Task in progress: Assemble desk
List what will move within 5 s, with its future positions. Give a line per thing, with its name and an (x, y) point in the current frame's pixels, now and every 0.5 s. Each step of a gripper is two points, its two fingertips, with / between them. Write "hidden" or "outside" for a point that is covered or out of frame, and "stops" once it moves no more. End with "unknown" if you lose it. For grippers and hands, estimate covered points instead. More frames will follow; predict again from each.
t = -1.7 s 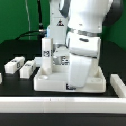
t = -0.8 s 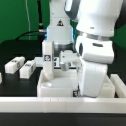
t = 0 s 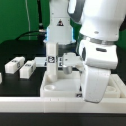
gripper: (84, 100)/(83, 95) (79, 85)/(78, 73) (68, 70)/(69, 60) (66, 70)/(69, 61) (57, 66)/(71, 60) (46, 57)/(68, 54) (23, 59)/(47, 58) (13, 57)/(36, 56) (1, 59)/(22, 58) (3, 60)/(22, 59) (8, 62)/(26, 61)

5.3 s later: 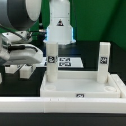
white desk leg with tags: (28, 69) (28, 69) (28, 69) (28, 69) (25, 68) (20, 63) (14, 59) (9, 58) (15, 56) (28, 54) (42, 51)
gripper: (10, 65)/(28, 64) (10, 67)/(28, 66) (14, 70)/(32, 69) (18, 72)/(29, 71) (19, 71)/(27, 71) (10, 59)/(19, 57) (8, 59)/(17, 57) outside/(10, 52) outside/(9, 51) (5, 52)/(18, 52) (31, 38)/(44, 38)

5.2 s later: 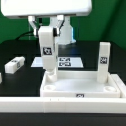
white desk top with attached legs: (79, 86) (79, 86) (79, 86) (79, 86) (79, 86) (79, 87) (80, 87) (80, 87) (77, 86) (76, 85) (76, 84)
white desk leg with tags: (47, 50) (71, 51) (85, 52) (96, 55) (103, 58) (108, 61) (113, 63) (114, 64) (110, 66) (108, 69) (108, 70)
gripper: (40, 37)/(53, 36) (48, 37)/(60, 37) (84, 40)/(96, 39) (90, 40)/(102, 39) (93, 47)/(105, 46) (103, 50)/(115, 49) (107, 50)/(119, 50) (110, 51)/(122, 50) (104, 52)/(116, 51) (103, 57)/(115, 56) (103, 57)/(115, 57)

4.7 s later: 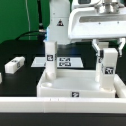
gripper: (104, 57)/(115, 57) (99, 58)/(119, 57) (95, 54)/(121, 53) (97, 46)/(124, 44) (97, 47)/(124, 46) (97, 52)/(123, 49) (96, 55)/(122, 53) (102, 54)/(114, 53) (102, 54)/(114, 54) (105, 54)/(115, 55) (109, 54)/(116, 56)

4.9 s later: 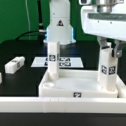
white desk top with attached legs: (78, 85) (79, 86) (79, 86) (79, 86) (79, 86) (78, 86) (77, 85) (77, 86) (79, 87) (80, 87) (81, 88)
white desk leg with tags: (109, 70) (111, 70) (111, 70) (111, 70) (111, 70) (110, 70) (109, 70) (108, 71) (110, 71) (111, 71) (114, 71)
gripper: (107, 54)/(115, 56) (110, 54)/(117, 57) (102, 53)/(123, 58) (99, 55)/(124, 57) (97, 56)/(123, 56) (99, 56)/(118, 56) (103, 56)/(115, 56) (103, 56)/(115, 56) (106, 56)/(116, 57) (108, 56)/(116, 58) (114, 56)/(116, 58)

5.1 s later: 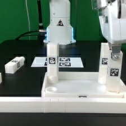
white desk top with attached legs: (82, 88) (82, 88) (82, 88) (82, 88) (82, 88) (82, 88) (81, 88) (79, 88) (78, 87) stops
white desk leg with tags: (114, 72) (114, 72) (114, 72) (114, 72) (114, 72) (115, 72) (113, 72) (111, 72) (110, 73) stops
gripper: (114, 56)/(116, 58) (110, 56)/(121, 60) (105, 57)/(125, 60) (103, 58)/outside (105, 59)/outside (110, 60)/(123, 60) (109, 60)/(120, 61) (108, 60)/(117, 61) (109, 59)/(115, 62) (106, 59)/(116, 63) (101, 60)/(121, 63)

